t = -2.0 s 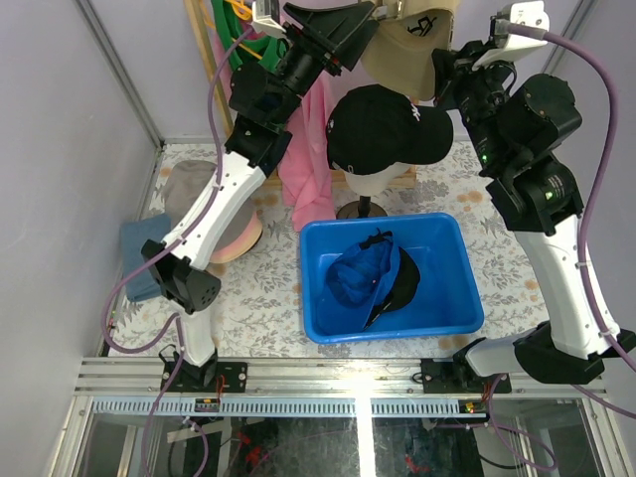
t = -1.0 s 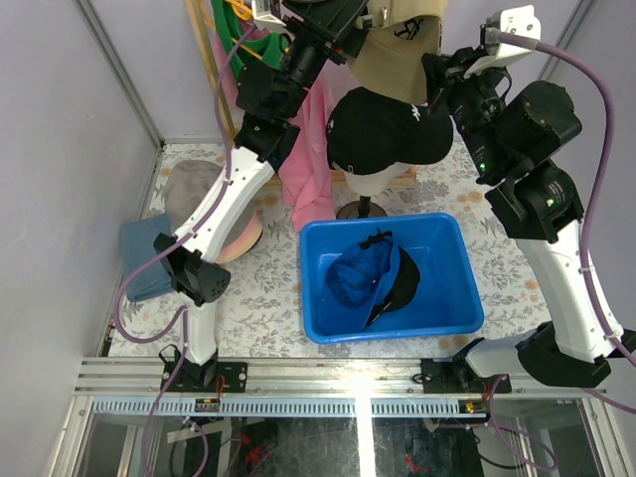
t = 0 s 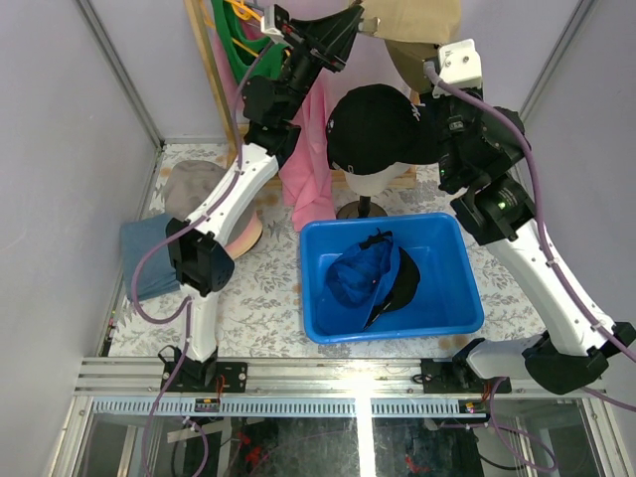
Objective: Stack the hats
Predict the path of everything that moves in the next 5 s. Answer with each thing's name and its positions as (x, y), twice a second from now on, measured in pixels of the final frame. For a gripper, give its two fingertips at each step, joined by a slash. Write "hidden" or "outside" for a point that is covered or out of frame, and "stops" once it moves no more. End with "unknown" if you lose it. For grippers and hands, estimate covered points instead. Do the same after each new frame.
tan cap: (414, 36) (402, 39) (392, 56) (377, 79) (369, 99) (372, 112) (370, 117) (364, 114) (372, 118) stops
robot's left gripper: (351, 1)/(351, 1) (346, 31)/(346, 30) (340, 56)/(340, 56) (324, 94)/(324, 94) (320, 122)/(320, 122) (320, 138)/(320, 137) (322, 144)/(321, 144) (308, 140)/(308, 140) (312, 138)/(312, 138) stops
robot's right gripper: (454, 66)/(454, 66) (445, 80)/(445, 80) (442, 94)/(442, 94) (427, 106)/(427, 106) (418, 123)/(418, 123) (416, 141)/(416, 141) (414, 153)/(415, 152) (428, 175)/(440, 171) (440, 139)/(457, 138) (514, 79)/(527, 88) (461, 118)/(463, 127)

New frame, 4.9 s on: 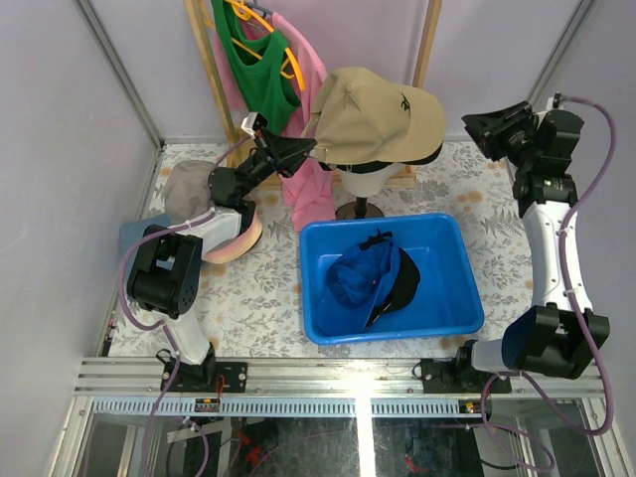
robot's left gripper: (313, 136)/(313, 136) (314, 136)/(314, 136) (315, 133)/(315, 133) (315, 129)/(315, 129) (316, 117)/(316, 117) (318, 121)/(318, 120) (328, 136)/(327, 135) (325, 144)/(324, 142) (317, 123)/(313, 119) (322, 124)/(320, 119) (321, 122)/(321, 122)
robot's right gripper: (465, 116)/(468, 125) (456, 112)/(457, 120) (445, 114)/(446, 123) (439, 114)/(439, 116) (441, 102)/(441, 103) (445, 92)/(445, 93) (443, 100)/(443, 101) (441, 107)/(440, 108) stops

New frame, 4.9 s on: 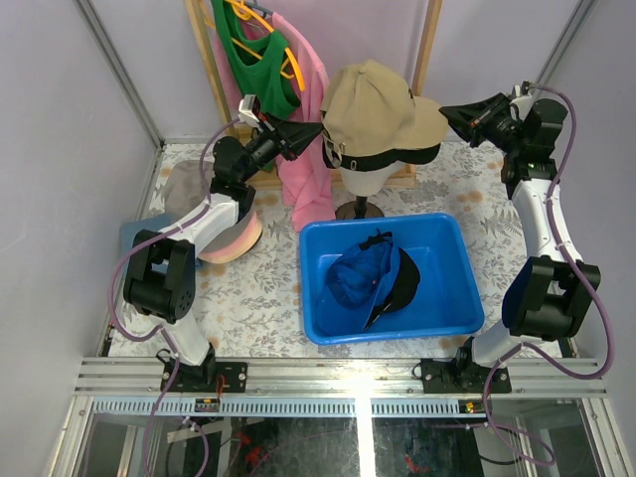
tan cap: (379, 112) (378, 115) (378, 118) (377, 121) (377, 121) (377, 120) (378, 119) (378, 119) (378, 121) (379, 123) (379, 126)
robot's left gripper: (321, 122)/(321, 122) (315, 121)/(315, 121) (314, 133)/(314, 133) (313, 140)/(313, 140) (314, 140)/(314, 140) (318, 138)/(318, 138) (321, 137)/(321, 137) (322, 136)/(322, 136) (322, 137)/(322, 137) (322, 139)/(322, 139) (322, 142)/(322, 142)
robot's right gripper: (440, 110)/(440, 112) (439, 115)/(439, 117) (438, 119)/(438, 121) (437, 124)/(437, 125) (435, 133)/(435, 135) (438, 128)/(438, 129) (437, 128)/(437, 134) (436, 130)/(435, 137) (437, 129)/(437, 129) (438, 136)/(438, 136) (438, 139)/(438, 139)

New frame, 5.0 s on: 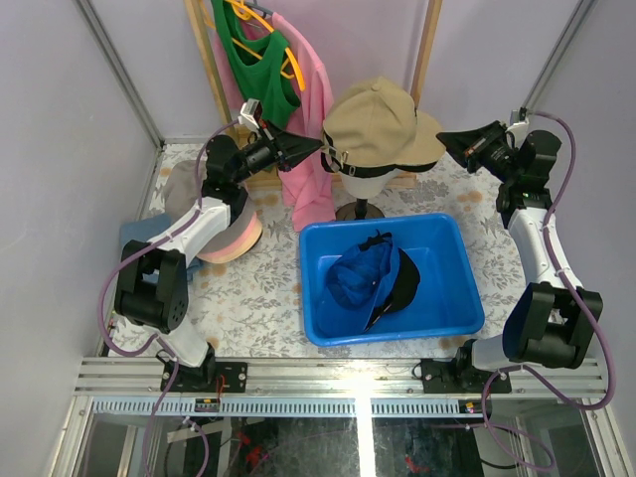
black cap with gold logo: (389, 279) (389, 279) (389, 279) (389, 279) (389, 279) (389, 279) (389, 279) (389, 279) (389, 279) (390, 277) (419, 263)
blue cap: (362, 281) (362, 281) (362, 281) (362, 281) (362, 281) (362, 281) (362, 281) (362, 281) (362, 281) (363, 281) (386, 284)
robot's left gripper: (322, 142)/(322, 142) (322, 137)/(322, 137) (322, 136)/(321, 132) (317, 140)/(315, 135) (304, 138)/(302, 133) (297, 159)/(296, 155) (312, 199)/(315, 196) (342, 255)/(348, 254) (350, 274)/(358, 274) (353, 276)/(361, 276) (358, 270)/(366, 270)
robot's right gripper: (438, 139)/(438, 139) (438, 137)/(438, 137) (437, 137)/(438, 143) (439, 138)/(441, 147) (446, 138)/(449, 148) (456, 152)/(464, 163) (451, 190)/(462, 200) (428, 250)/(440, 259) (409, 271)/(421, 278) (411, 277)/(411, 277) (434, 250)/(434, 250)

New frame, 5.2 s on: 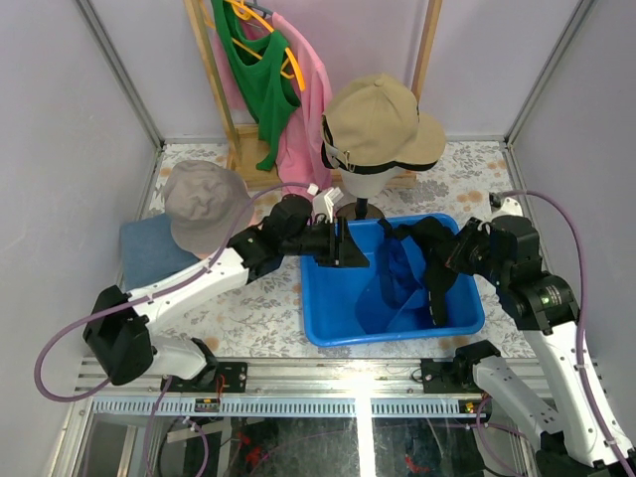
black cap with gold logo: (429, 258) (425, 250) (409, 241) (397, 236) (384, 235) (353, 232) (323, 222) (301, 181) (303, 133) (317, 94) (320, 60)
blue cap: (394, 285) (370, 283) (368, 286) stops
robot's left gripper: (362, 265)/(370, 266) (367, 255)/(375, 255) (369, 244)/(380, 242) (364, 227)/(376, 222) (353, 208)/(365, 199) (352, 196)/(361, 188) (323, 180)/(324, 179) (315, 148)/(315, 148) (288, 43)/(288, 43) outside outside
robot's right gripper: (438, 247)/(438, 247) (441, 238)/(441, 238) (424, 228)/(424, 228) (414, 220)/(414, 220) (401, 219)/(401, 219) (353, 243)/(353, 243) (332, 240)/(332, 240) (321, 223)/(324, 221) (323, 198)/(332, 190) (330, 196)/(344, 187) (303, 179)/(323, 172)

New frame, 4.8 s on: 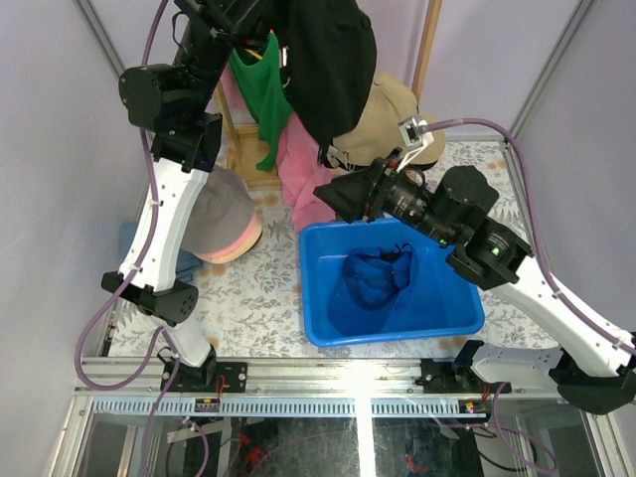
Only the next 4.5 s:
black cap with gold logo: (326, 62) (306, 57) (297, 59) (297, 63) (295, 61) (287, 56) (334, 52) (353, 61) (373, 69) (382, 76)
robot's left gripper: outside outside outside outside outside outside outside (295, 21)/(295, 21) (315, 44)/(315, 44) (308, 54)/(308, 54)
robot's right gripper: (315, 187)/(332, 179) (317, 141)/(328, 143) (309, 120)/(309, 130) (309, 116)/(304, 126) (310, 125)/(301, 133) (328, 121)/(327, 121) (396, 90)/(396, 91) (430, 76)/(430, 76) (448, 71)/(447, 72) (456, 72)/(456, 73)

